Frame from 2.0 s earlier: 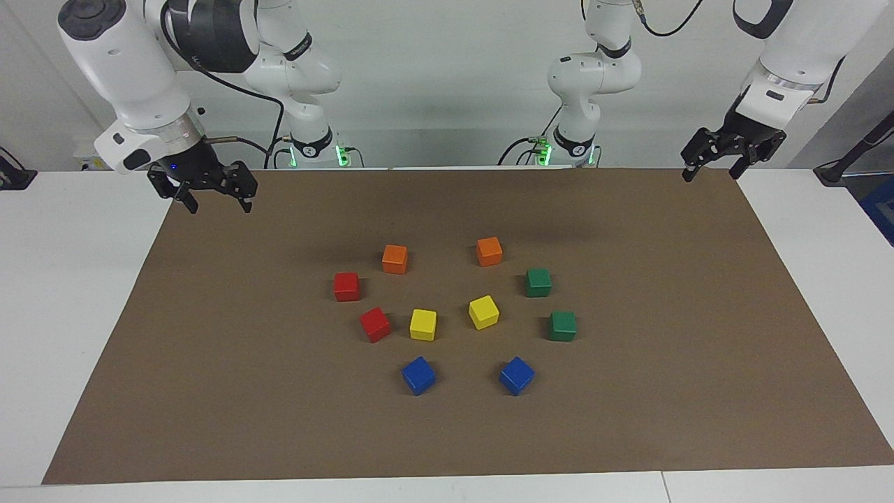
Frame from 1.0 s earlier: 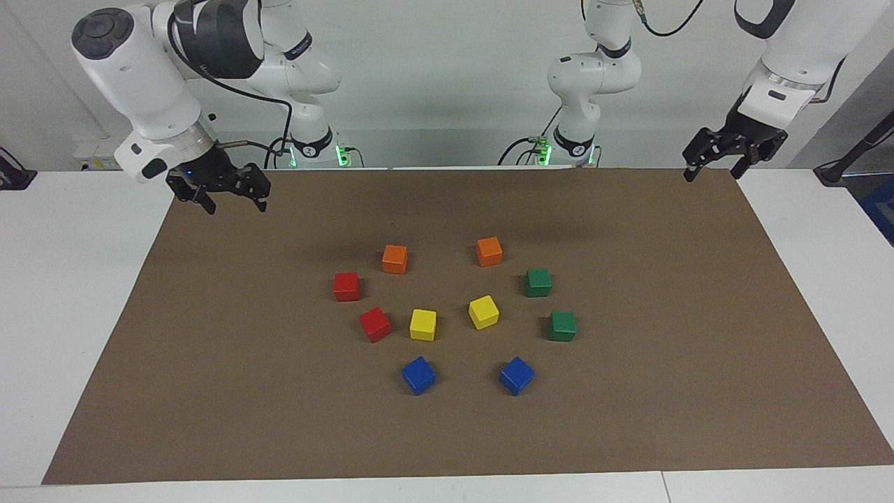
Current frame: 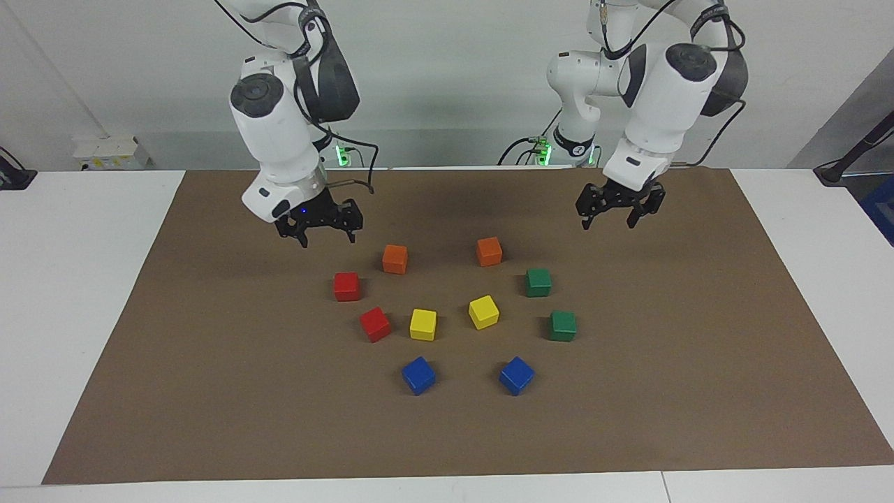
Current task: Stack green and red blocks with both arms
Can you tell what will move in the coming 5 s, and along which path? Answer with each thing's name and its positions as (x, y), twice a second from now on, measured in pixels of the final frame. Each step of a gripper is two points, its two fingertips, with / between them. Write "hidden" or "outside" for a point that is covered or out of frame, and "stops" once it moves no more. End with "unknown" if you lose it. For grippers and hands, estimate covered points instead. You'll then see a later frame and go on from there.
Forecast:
red block: (346, 286) (346, 286) (346, 286) (346, 286) (346, 286) (321, 289) (238, 304) stops
green block: (538, 282) (538, 282) (538, 282) (538, 282) (538, 282) (541, 282) (627, 265) (690, 257) (692, 263) (689, 268) (687, 270)
robot's left gripper: (587, 227)/(628, 226) (547, 266)/(585, 266) (536, 273)/(573, 273) (522, 281)/(557, 281) (524, 289)/(552, 290) (529, 290)/(550, 290) (622, 267)/(645, 267) (686, 262)/(706, 262) (678, 273)/(698, 272) (679, 277)/(699, 276) (677, 275)/(707, 274)
robot's right gripper: (308, 245)/(351, 241) (319, 277)/(360, 273) (321, 287)/(360, 283) (325, 293)/(363, 289) (332, 293)/(364, 289) (307, 295)/(331, 292) (215, 308)/(241, 306) (221, 310)/(245, 308) stops

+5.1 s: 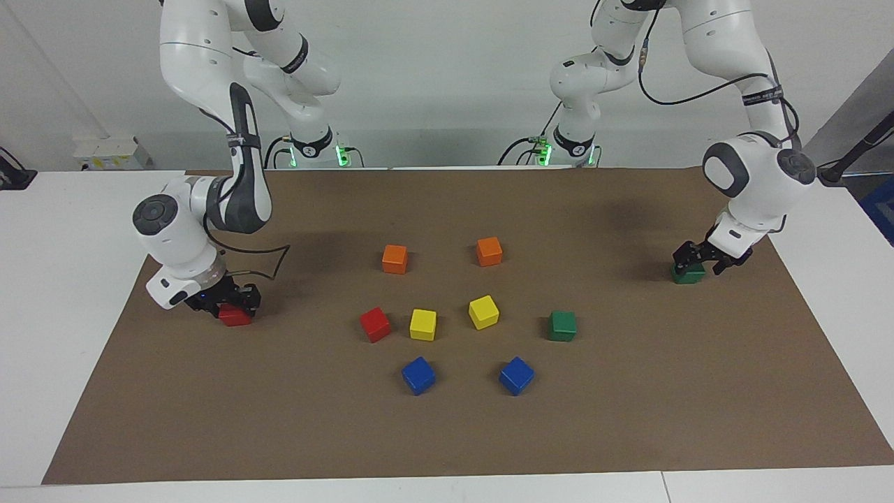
red block: (374, 324) (374, 324) (374, 324) (374, 324) (374, 324) (374, 324) (374, 324) (360, 322) (318, 315) (200, 288) (206, 298)
green block: (562, 326) (562, 326) (562, 326) (562, 326) (562, 326) (569, 326) (631, 295) (689, 262) (712, 247) (702, 252) (700, 256)
robot's left gripper: (682, 272)/(717, 272) (658, 277)/(700, 278) (582, 303)/(624, 308) (556, 327)/(596, 333) (546, 328)/(585, 334) (552, 331)/(574, 334) (612, 309)/(636, 310) (694, 253)/(717, 256) (700, 252)/(722, 253) (690, 256)/(711, 255) (688, 261)/(709, 260)
robot's right gripper: (219, 315)/(251, 314) (201, 299)/(245, 296) (259, 294)/(308, 286) (334, 303)/(377, 290) (341, 321)/(382, 308) (351, 323)/(389, 309) (354, 324)/(392, 311) (360, 324)/(387, 315) (305, 314)/(330, 309) (185, 279)/(212, 278) (196, 293)/(222, 292)

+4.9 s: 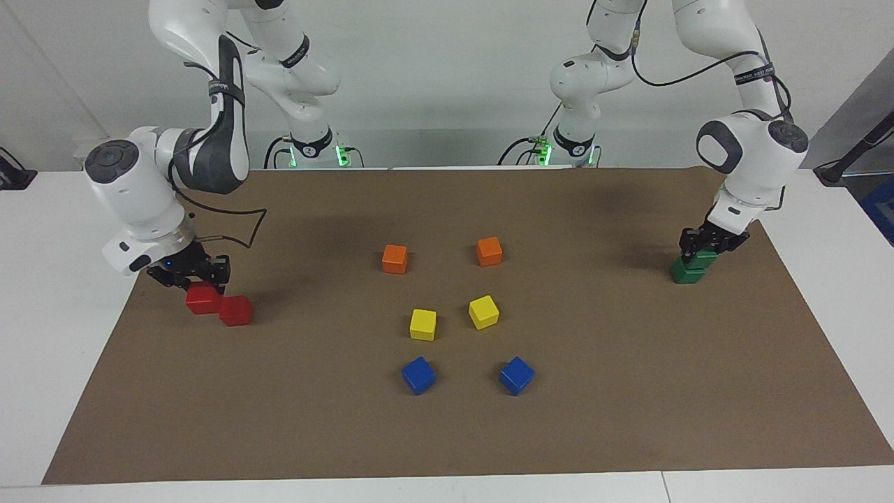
red block: (204, 298) (215, 299) (221, 298) (223, 298) stops
robot's left gripper: (688, 261)/(709, 260) (690, 265)/(710, 263) (688, 265)/(711, 263) (684, 260)/(720, 258) (716, 240)/(756, 239) (728, 207)/(771, 204) (725, 190)/(768, 185) (716, 189)/(760, 185) (707, 192)/(753, 188) (695, 192)/(741, 190) (691, 194)/(737, 193)
robot's right gripper: (193, 293)/(219, 291) (206, 295)/(231, 293) (212, 294)/(236, 292) (213, 293)/(237, 292) (214, 293)/(238, 292) (215, 293)/(239, 292) (215, 295)/(240, 293) (216, 295)/(240, 293) (217, 295)/(241, 293) (214, 294)/(248, 291) (210, 293)/(251, 290)

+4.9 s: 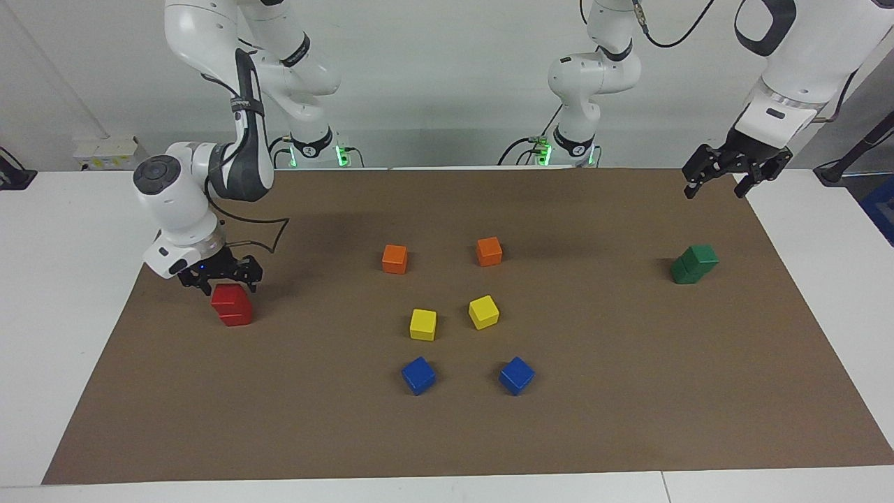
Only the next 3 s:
robot's right gripper: (210, 293)/(251, 290) (199, 275)/(243, 272) (195, 225)/(244, 222) (207, 202)/(256, 197) stops

